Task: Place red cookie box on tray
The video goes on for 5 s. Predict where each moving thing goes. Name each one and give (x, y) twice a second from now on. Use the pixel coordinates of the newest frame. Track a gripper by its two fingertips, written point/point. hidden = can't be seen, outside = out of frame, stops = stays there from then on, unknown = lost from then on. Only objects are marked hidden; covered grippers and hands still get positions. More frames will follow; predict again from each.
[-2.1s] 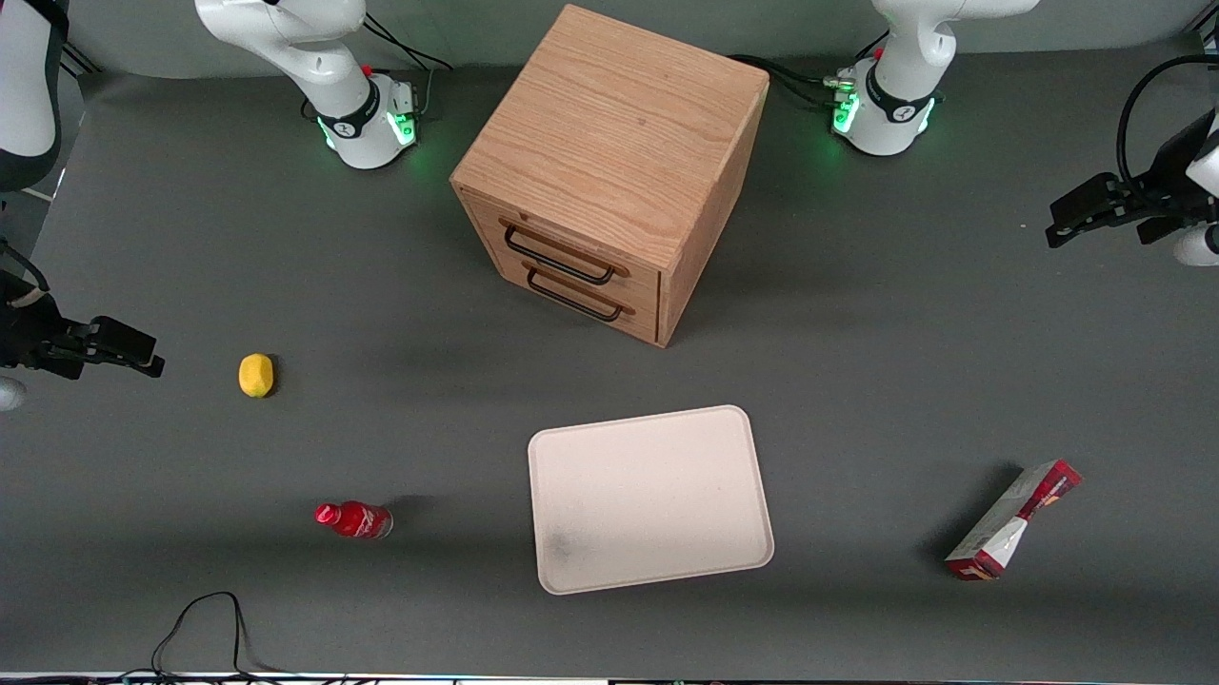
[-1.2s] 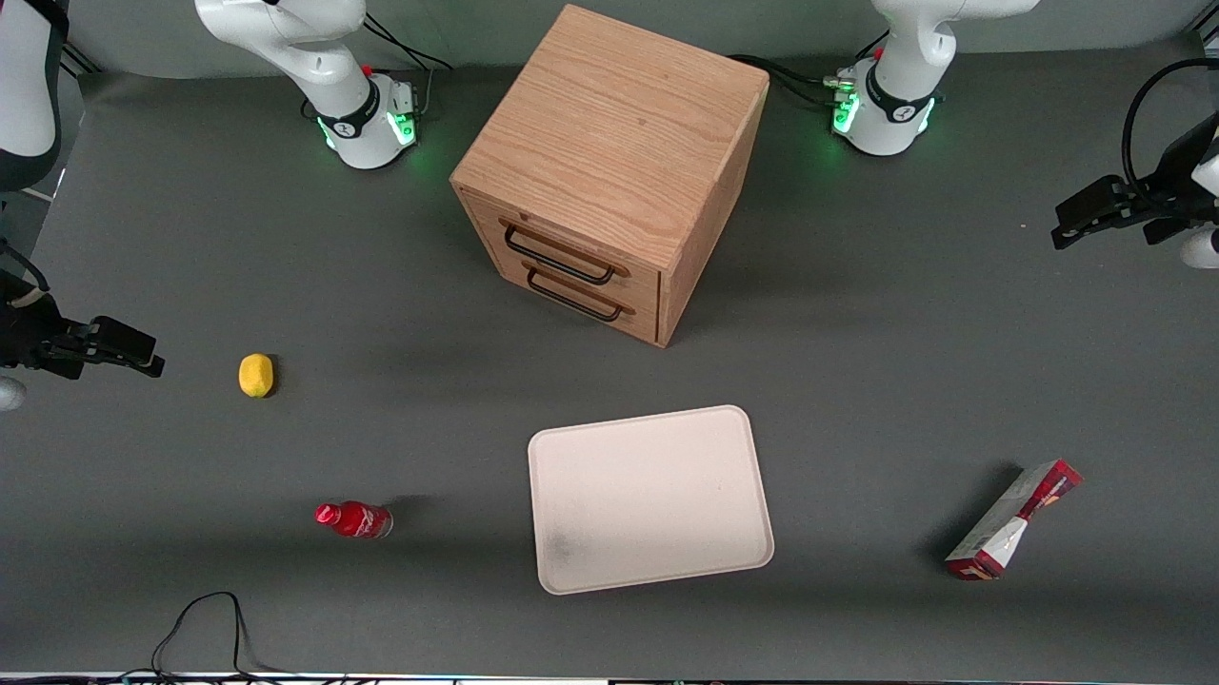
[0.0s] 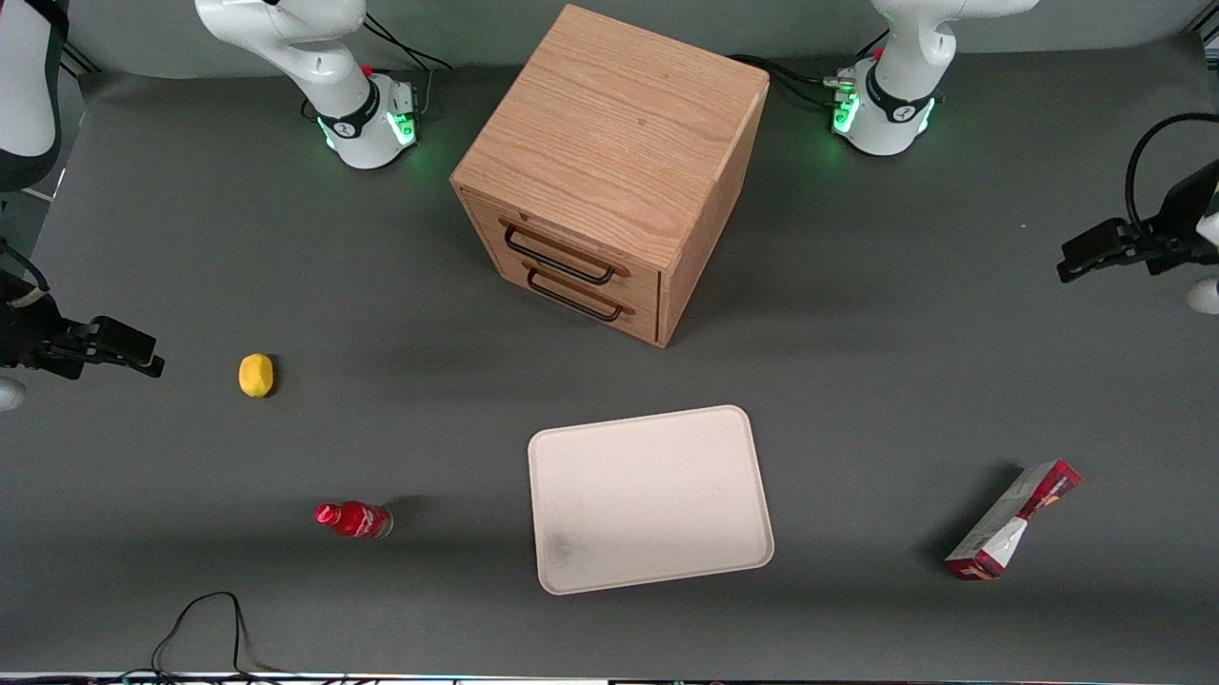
gripper: (1061, 274)/(1142, 267) (1056, 370)/(1137, 363) (1119, 454)/(1207, 448) (1115, 472)/(1204, 477) (1117, 456)/(1206, 495) (1109, 451)/(1191, 501) (1060, 477)/(1126, 524) (1016, 490)/(1072, 533) (997, 498)/(1049, 539) (993, 507)/(1029, 536) (1003, 521)/(1007, 524)

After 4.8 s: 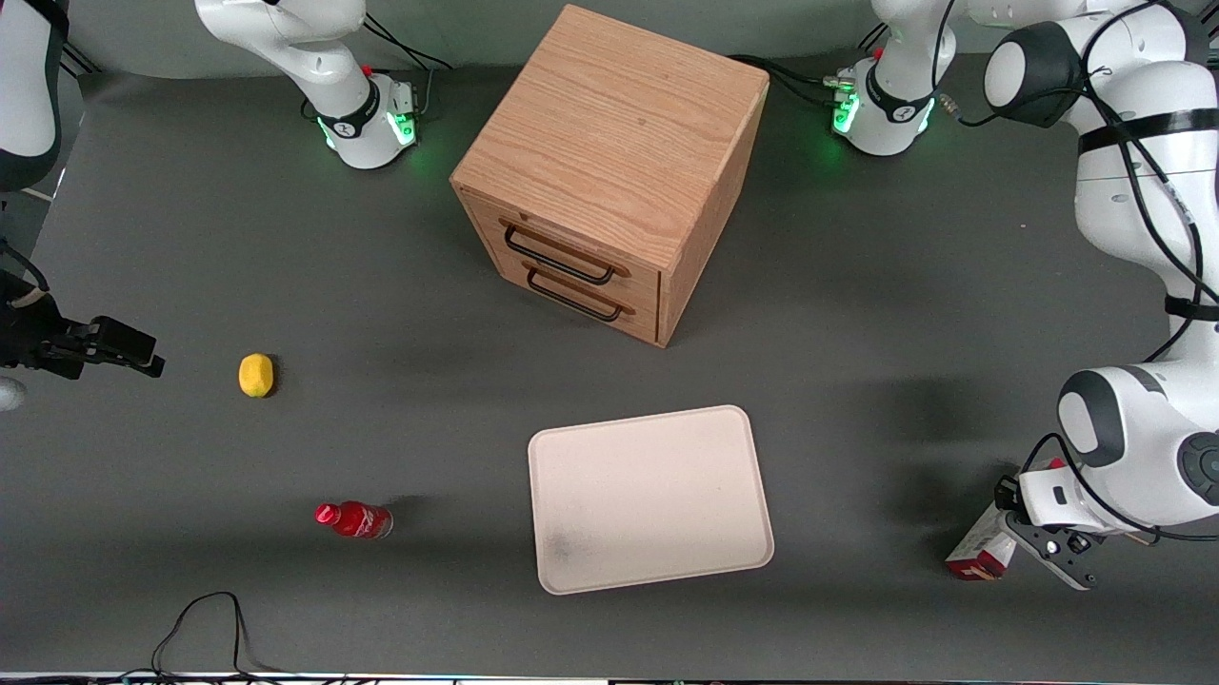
red cookie box: (1011, 519) (1042, 502) (1076, 480) (1137, 417) (1089, 402) (944, 391) (828, 385) (782, 405) (767, 425) (750, 459) (745, 480)
gripper: (1000, 518)/(1010, 526) (1007, 512)/(1010, 514) (1067, 482)/(1070, 484) (1135, 413)/(1139, 416) (1094, 410)/(1099, 411) (936, 401)/(940, 402) (822, 393)/(826, 392) (773, 412)/(776, 411) (758, 434)/(762, 433) (743, 465)/(746, 464) (737, 489)/(740, 489)

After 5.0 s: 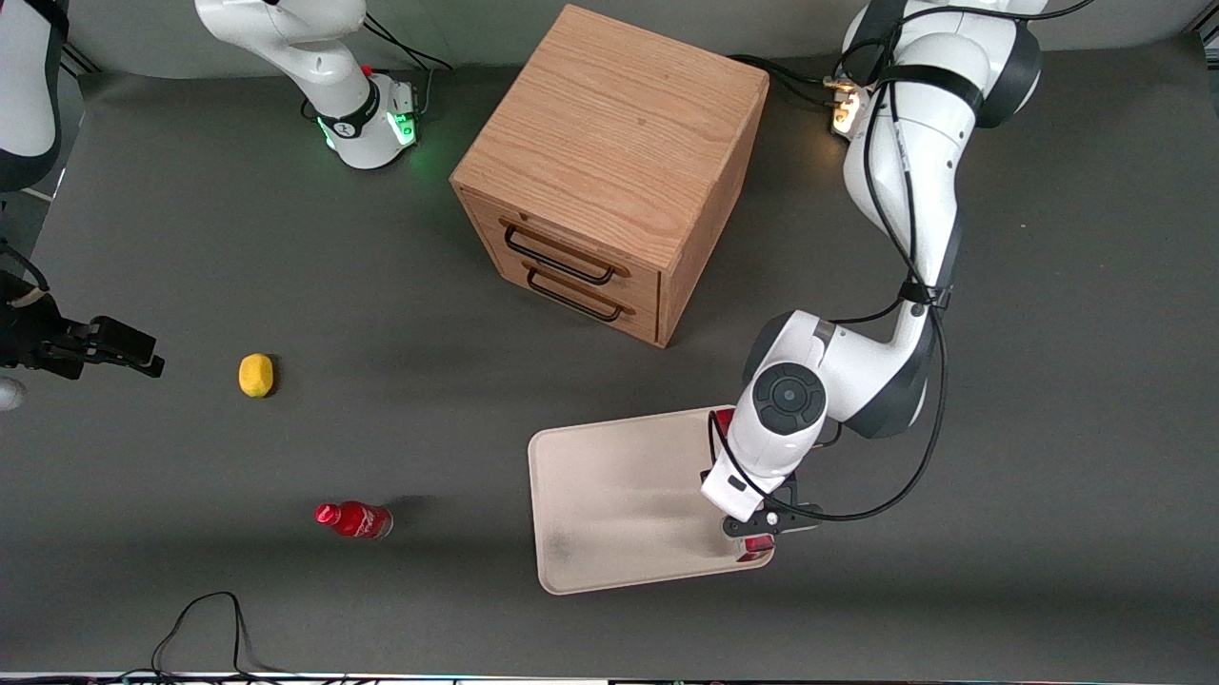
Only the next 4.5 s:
gripper: (737, 490)/(740, 489) (742, 488)/(745, 488) (731, 490)/(761, 486) (720, 496)/(776, 486) (805, 466)/(874, 452) (999, 383)/(1086, 385) (1042, 336)/(1131, 339) (1041, 312)/(1126, 308) (1043, 294)/(1127, 293) (1044, 292)/(1127, 289)

